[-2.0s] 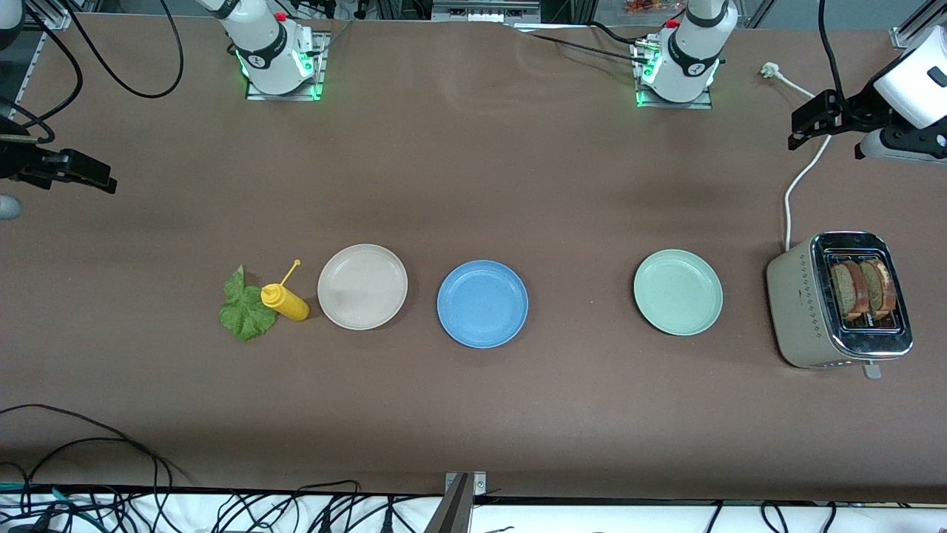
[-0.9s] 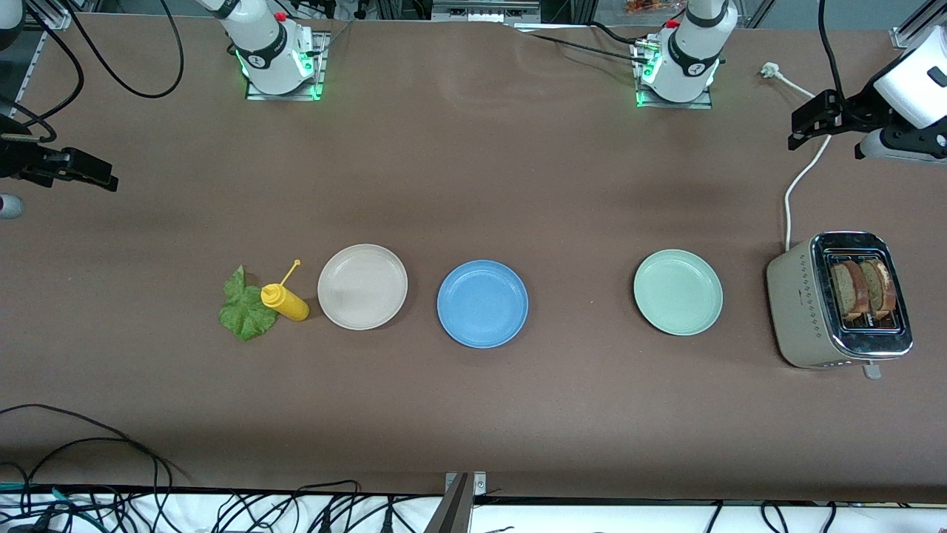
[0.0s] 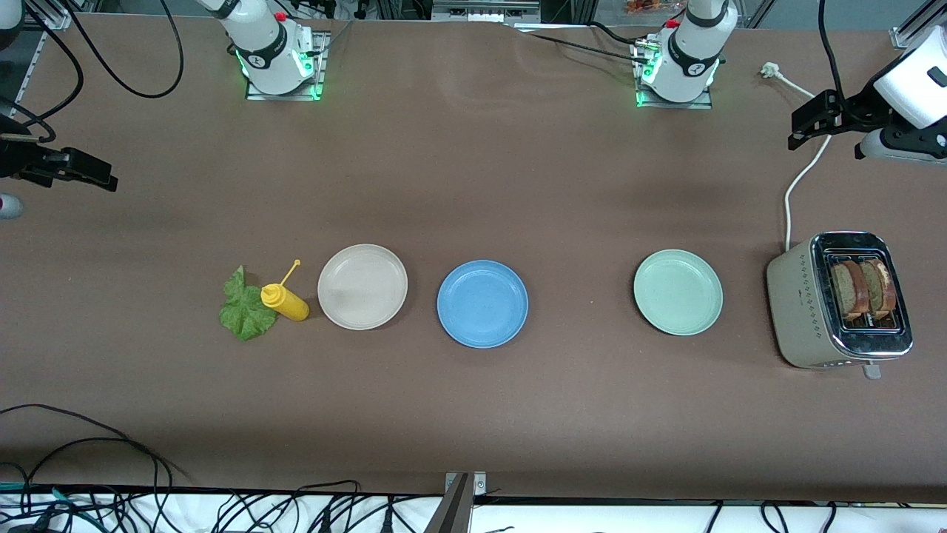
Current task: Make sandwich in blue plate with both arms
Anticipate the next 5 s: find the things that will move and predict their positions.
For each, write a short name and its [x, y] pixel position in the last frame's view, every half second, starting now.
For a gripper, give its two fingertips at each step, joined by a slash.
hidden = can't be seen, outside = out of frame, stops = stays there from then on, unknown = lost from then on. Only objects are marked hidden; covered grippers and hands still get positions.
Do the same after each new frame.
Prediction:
robot's left gripper: [792, 144]/[854, 152] [792, 144]/[854, 152] [792, 144]/[854, 152] [792, 144]/[854, 152] [791, 140]/[852, 148] [790, 141]/[851, 150] [790, 143]/[850, 151] [790, 146]/[850, 154] [791, 149]/[851, 157] [803, 156]/[863, 161] [828, 187]/[887, 189]

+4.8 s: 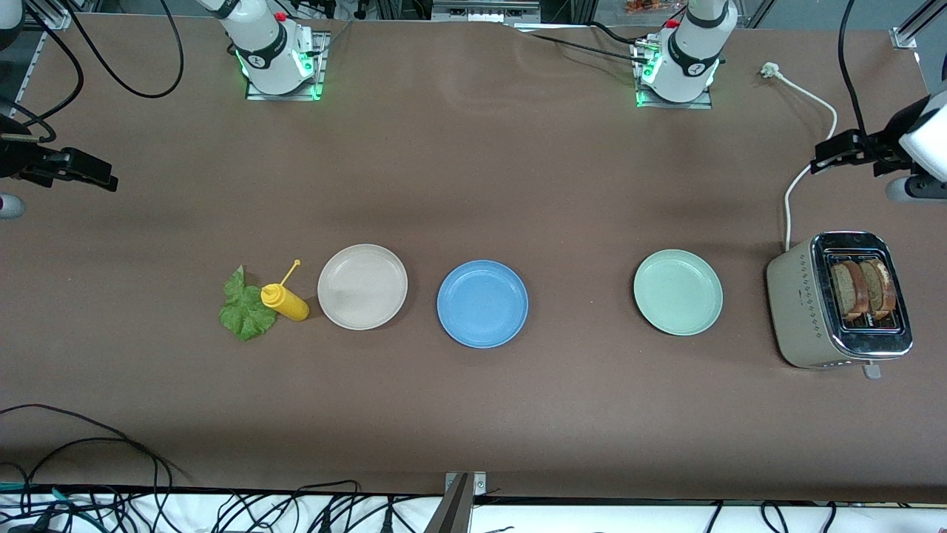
bread slice: [843, 292] [843, 292] [843, 292] [843, 292] [844, 291] [848, 286] [852, 280] [860, 267] [843, 251] [736, 247] [590, 241]
robot's left gripper: [814, 167]/[872, 169] [838, 222]/[896, 228] [835, 280]/[887, 286] [830, 292]/[880, 297] [828, 291]/[859, 294] [845, 291]/[852, 291] [856, 279]/[861, 279] [884, 258]/[890, 258] [863, 244]/[869, 245] [758, 239]/[763, 241] [599, 236]/[603, 239]

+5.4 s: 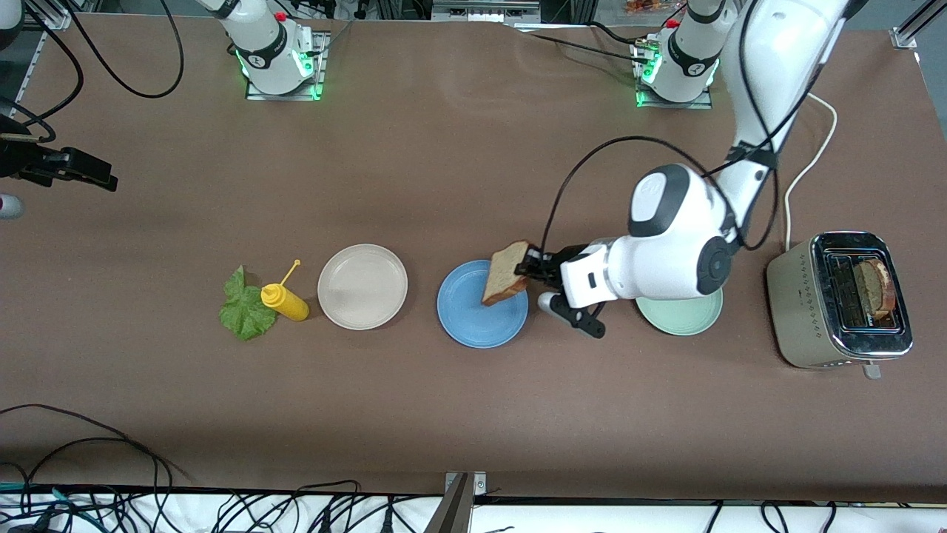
bread slice: [507, 274] [492, 301] [480, 304] [471, 295] [468, 290] [474, 293] stops
robot's left gripper: [518, 268]/[522, 270] [493, 301]/[496, 303] [496, 320]/[499, 322] [481, 302]/[484, 304] [481, 289]/[486, 291] [501, 291]/[524, 306] [574, 287]/[602, 311] [641, 282]/[676, 310] [704, 248]/[750, 277] [774, 243]/[829, 266] [814, 204]/[878, 224]
robot's right gripper: [52, 181]/[112, 185] [52, 181]/[112, 185] [52, 181]/[112, 185] [52, 181]/[112, 185] [52, 181]/[112, 185] [50, 181]/[110, 185] [50, 181]/[110, 185] [52, 181]/[112, 185] [63, 190]/[122, 191] [110, 255]/[161, 254] [149, 289]/[196, 287]

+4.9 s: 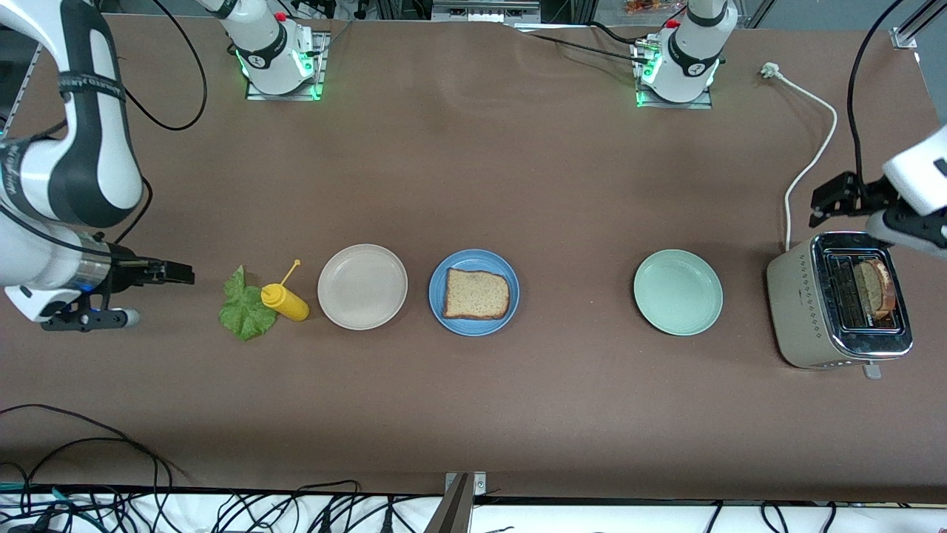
green lettuce leaf: [246, 306] [246, 306] [246, 306] [246, 306] [249, 304] [253, 301] [251, 295] [239, 282] [226, 264] [235, 249] [308, 245]
robot's left gripper: [814, 222]/[877, 242] [795, 186]/[855, 202] [794, 173]/[854, 188] [795, 173]/[854, 188] [799, 173]/[858, 188] [798, 173]/[858, 188] [804, 178]/[864, 193] stops
robot's right gripper: [142, 281]/[189, 279] [179, 310]/[222, 308] [216, 313]/[256, 309] [219, 316]/[257, 308] [226, 316]/[262, 307] [240, 314]/[256, 309] [242, 311]/[248, 310] [224, 301]/[229, 299] [210, 282]/[214, 280] [221, 265]/[225, 264] [291, 259]/[296, 258]

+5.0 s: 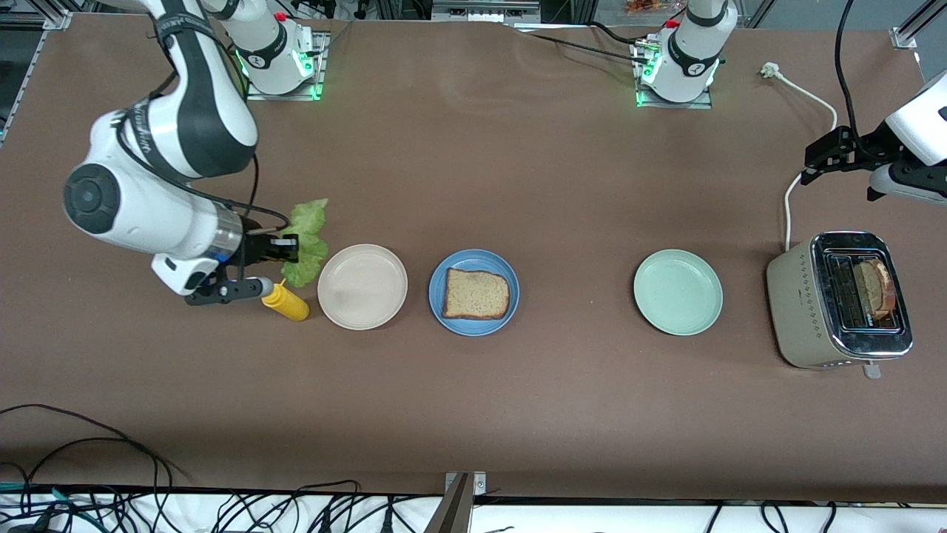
green lettuce leaf: [303, 244] [358, 249] [413, 254] [468, 259] [471, 275] [472, 283] [471, 288] stops
robot's right gripper: [286, 258]/[291, 257] [346, 266]/[351, 266] [404, 269]/[408, 270] [448, 270]/[452, 271] [457, 283]/[462, 285] [444, 277]/[475, 289] [435, 283]/[475, 295] [352, 305]/[399, 301] [270, 305]/[316, 287] [227, 296]/[264, 266] [204, 297]/[225, 256]

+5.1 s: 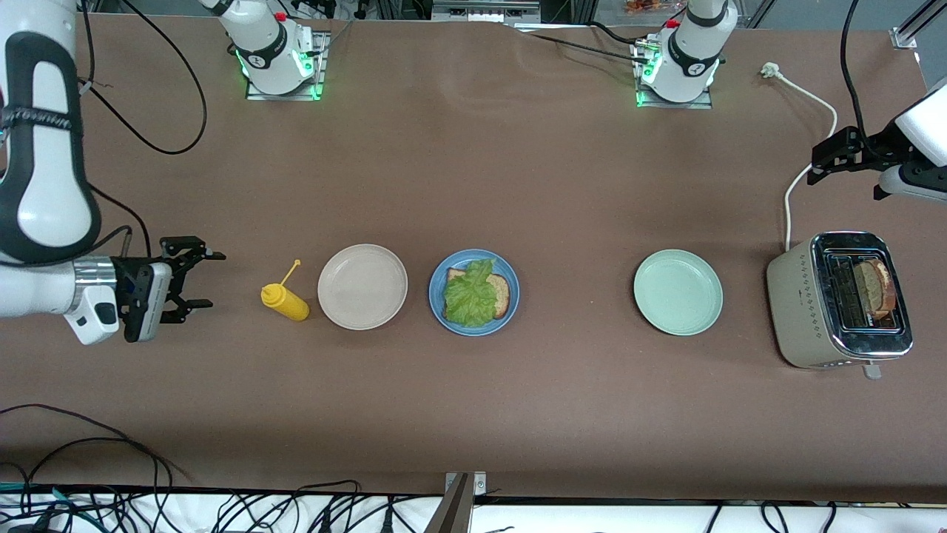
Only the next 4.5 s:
yellow mustard bottle: [284, 301] [284, 301] [284, 301] [284, 301] [286, 302] [289, 309] [288, 319] [275, 323] [278, 318] [308, 306]
robot's left gripper: [811, 179]/[873, 193] [812, 179]/[873, 193] [817, 180]/[878, 193] [817, 180]/[878, 193] [817, 180]/[878, 193] [817, 180]/[878, 193] [832, 182]/[893, 192] [829, 186]/[889, 197] [826, 186]/[887, 198] [819, 186]/[879, 198]
robot's right gripper: [209, 300]/[223, 257] [223, 313]/[224, 269] [242, 320]/[240, 278] [259, 327]/[258, 288] [284, 334]/[283, 295] [295, 338]/[295, 301] [299, 333]/[300, 317] [280, 332]/[281, 318] [262, 319]/[263, 312] [297, 304]/[298, 297]

